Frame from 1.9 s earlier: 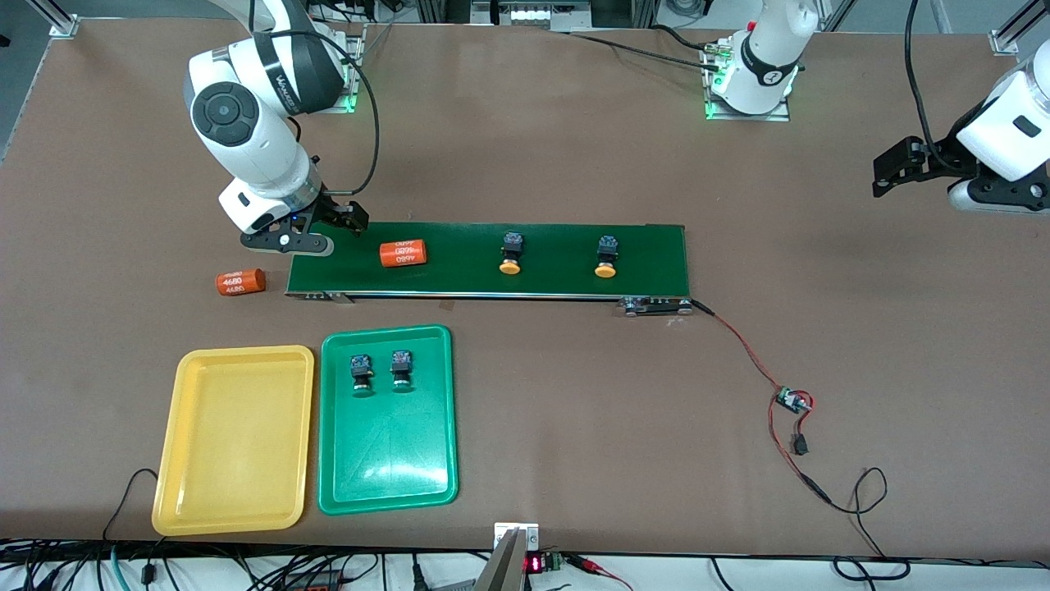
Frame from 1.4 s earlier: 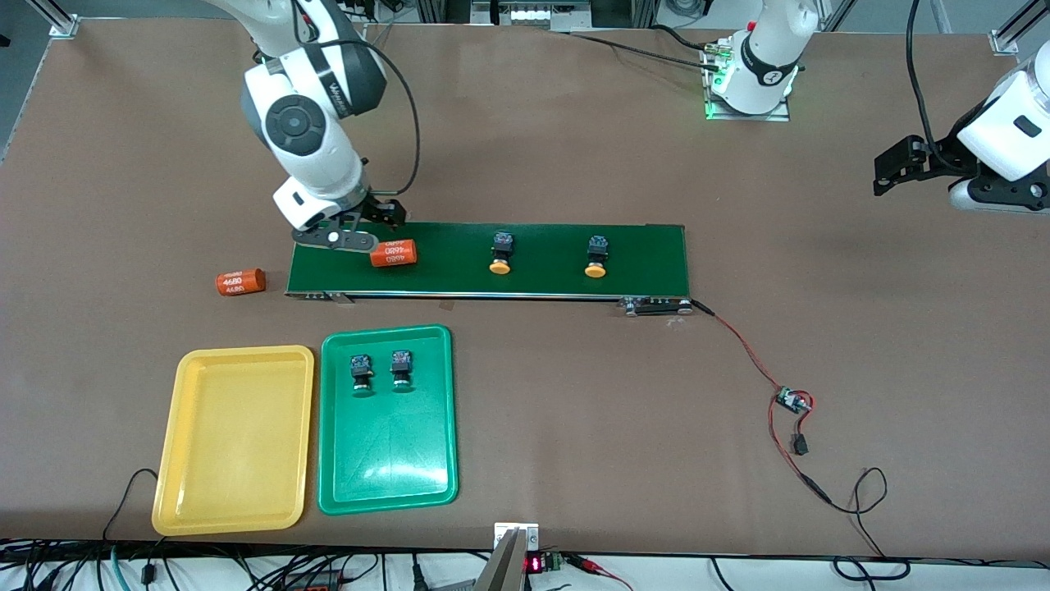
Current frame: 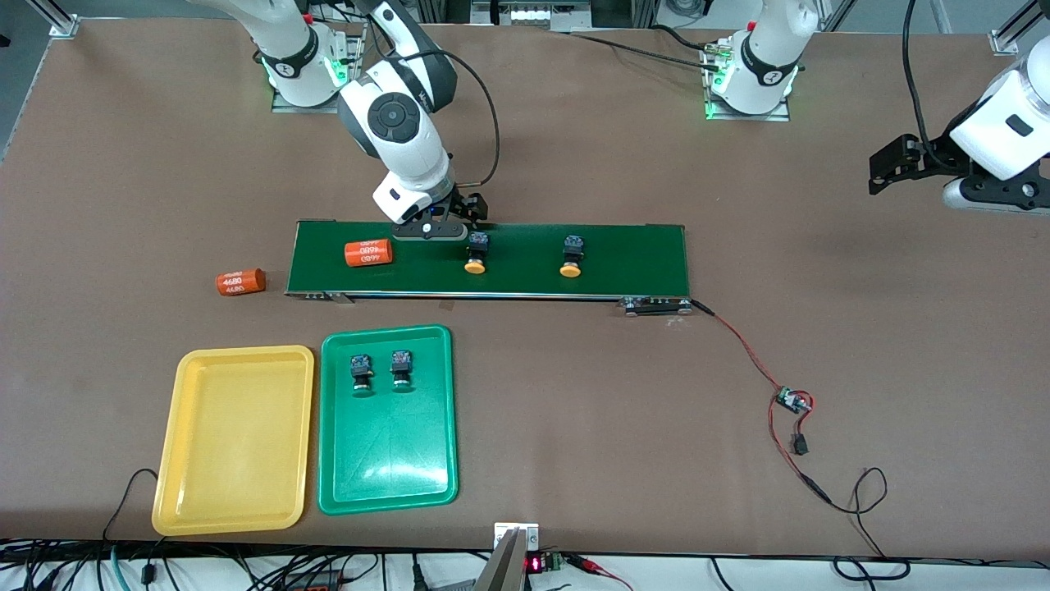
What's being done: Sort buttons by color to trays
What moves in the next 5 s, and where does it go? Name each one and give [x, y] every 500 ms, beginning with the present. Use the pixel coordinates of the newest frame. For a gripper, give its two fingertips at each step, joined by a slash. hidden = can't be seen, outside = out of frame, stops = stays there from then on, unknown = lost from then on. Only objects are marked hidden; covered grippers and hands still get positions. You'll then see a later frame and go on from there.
yellow push button: [476, 253] [466, 253] [457, 253] [443, 257] [426, 265] [409, 273] [349, 314] [275, 354] [233, 370] [221, 375] [219, 379]
yellow push button: [571, 256] [562, 256] [552, 256] [543, 256] [534, 256] [524, 256] [514, 256] [504, 256] [495, 256] [486, 256] [477, 255]
orange cylinder: [367, 253] [358, 253] [349, 253] [339, 252] [329, 252] [320, 251] [311, 251] [301, 251] [291, 250] [281, 249] [271, 248]
orange cylinder: [240, 282] [240, 282] [240, 282] [240, 282] [240, 282] [240, 282] hidden [240, 282] [240, 282] [236, 291] [230, 303]
robot's right gripper: [430, 225]/[473, 225] [430, 226]/[472, 227] [426, 232]/[469, 235] [426, 243]/[469, 246] [429, 256]/[450, 259] [407, 273]/[427, 274] [324, 316]/[346, 317] [268, 364]/[289, 364] [212, 370]/[232, 369] [209, 381]/[229, 380] [199, 385]/[227, 384]

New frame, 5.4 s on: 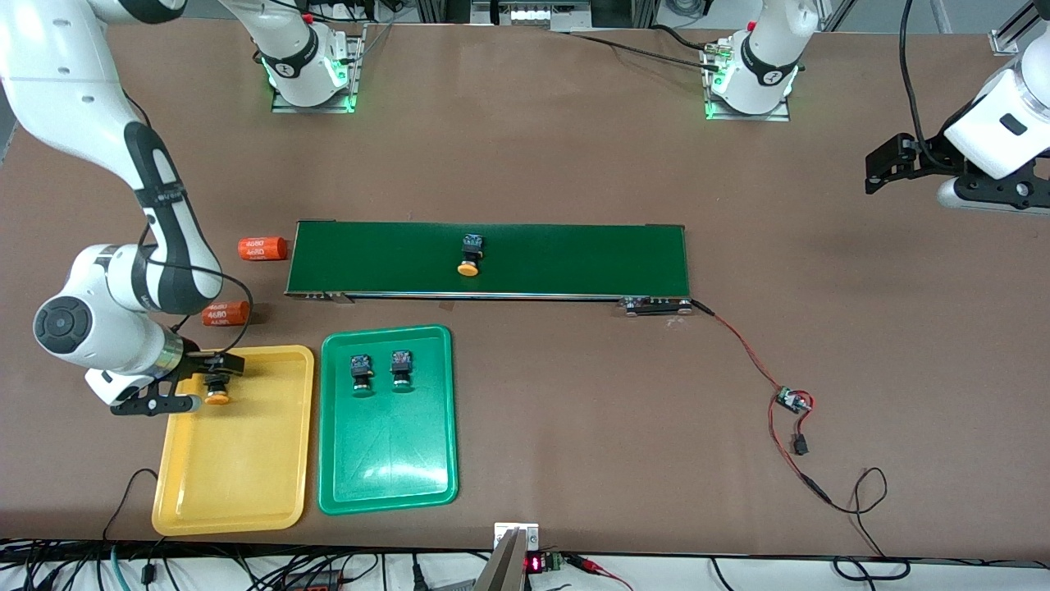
yellow push button: [469, 254] [461, 254] [452, 254] [443, 254] [434, 254] [427, 253] [393, 268] [347, 290] [306, 313] [286, 344] [266, 374]
robot's right gripper: [192, 372]/[238, 370] [238, 312]/[285, 315] [317, 250]/[362, 259] [372, 237]/[416, 243] [402, 236]/[445, 239] [405, 243]/[447, 247] [407, 257]/[431, 260] [376, 273]/[396, 274] [295, 319]/[317, 320] [246, 361]/[267, 362] [247, 392]/[267, 393]

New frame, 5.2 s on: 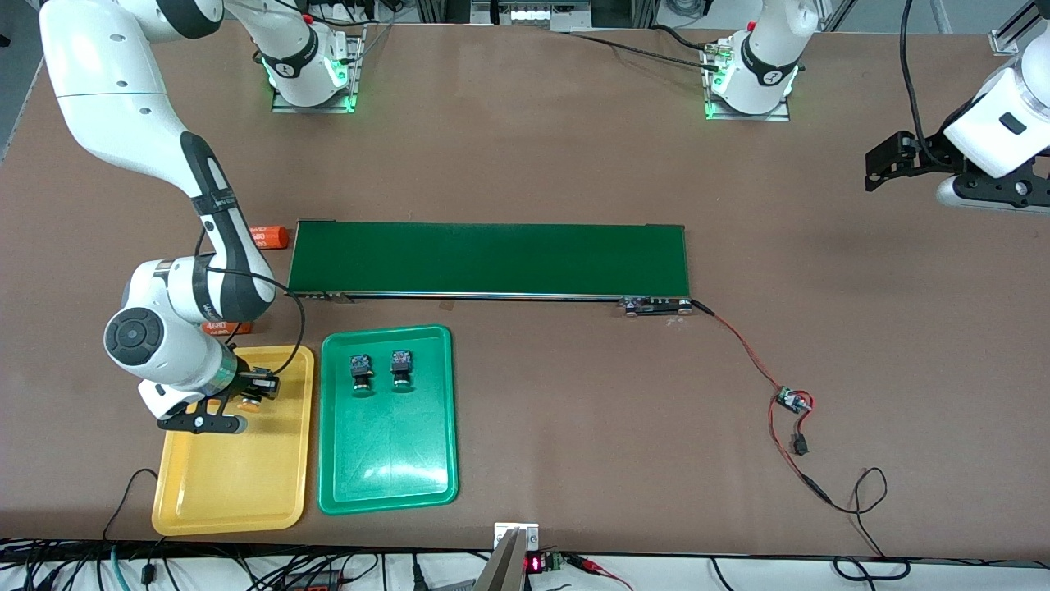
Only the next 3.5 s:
robot's right gripper: [247, 393]/[270, 395] [231, 392]/[277, 396] [201, 366]/[253, 370] [121, 289]/[187, 290] [74, 215]/[140, 222] [82, 215]/[146, 221] [81, 210]/[145, 216] [121, 215]/[180, 217]

